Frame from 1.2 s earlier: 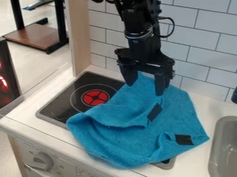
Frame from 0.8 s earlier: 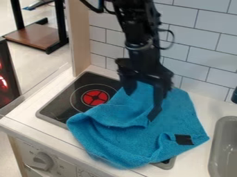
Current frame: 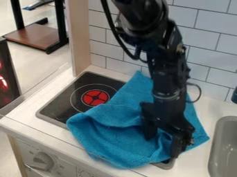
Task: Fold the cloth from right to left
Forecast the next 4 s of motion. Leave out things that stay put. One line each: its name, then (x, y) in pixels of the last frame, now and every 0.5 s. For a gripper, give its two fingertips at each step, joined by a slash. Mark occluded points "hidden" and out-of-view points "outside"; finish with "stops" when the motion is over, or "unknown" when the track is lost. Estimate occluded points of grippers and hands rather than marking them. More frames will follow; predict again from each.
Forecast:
blue cloth: (140, 124) (140, 124) (140, 124) (137, 122) (127, 113) (120, 107) (118, 108) stops
black robot gripper: (148, 140)/(174, 157) (152, 140)/(170, 153) (161, 134)/(173, 143) (162, 120)/(169, 125) (125, 103)/(131, 107) (91, 98)/(100, 100) (80, 101)/(99, 104) (77, 99)/(102, 103) (75, 82)/(103, 84)

